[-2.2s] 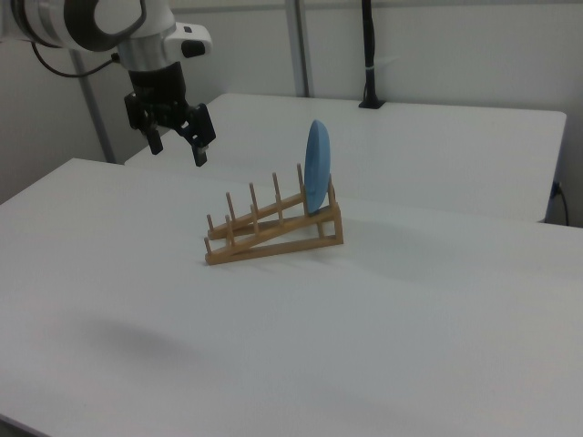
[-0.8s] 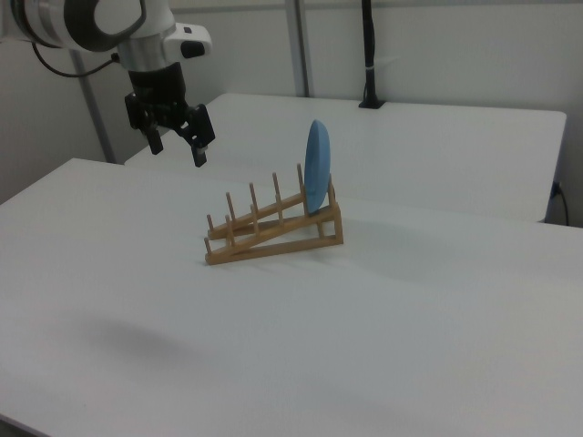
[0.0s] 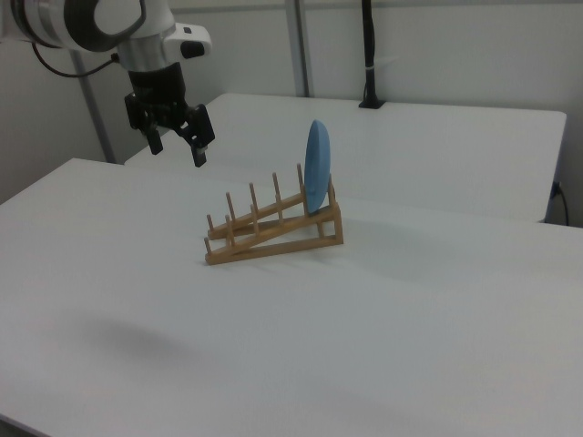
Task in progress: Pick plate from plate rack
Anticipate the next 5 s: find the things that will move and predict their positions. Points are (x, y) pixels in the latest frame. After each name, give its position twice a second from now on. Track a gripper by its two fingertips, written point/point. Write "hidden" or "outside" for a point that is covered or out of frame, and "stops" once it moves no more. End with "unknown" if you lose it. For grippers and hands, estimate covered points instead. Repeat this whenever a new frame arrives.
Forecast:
gripper: (198, 163)/(159, 153) (198, 164)/(159, 153) (199, 163)/(160, 152) (205, 158)/(166, 147) (257, 155)/(218, 149) (313, 144)/(277, 138) (328, 152)/(297, 140) (328, 155)/(304, 145) (330, 159)/(312, 152) (328, 158)/(320, 155) (328, 153)/(324, 152)

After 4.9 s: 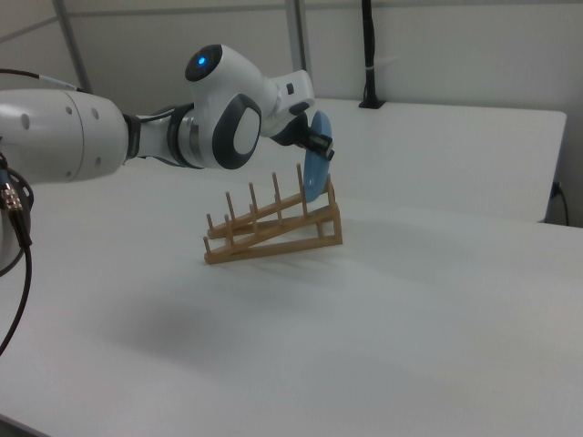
blue plate: (317, 157) (314, 147) (303, 147) (249, 198) (202, 246) (201, 280) (200, 315) (202, 318) (204, 322) stops
gripper: (329, 155)/(323, 153) (333, 130)/(330, 129) (326, 139)/(323, 138) (278, 180)/(275, 179) (245, 234)/(241, 233) (243, 282)/(239, 281) (243, 307)/(240, 305) (250, 322)/(243, 319) (272, 303)/(229, 287) (238, 204)/(195, 180) (189, 172)/(160, 147)

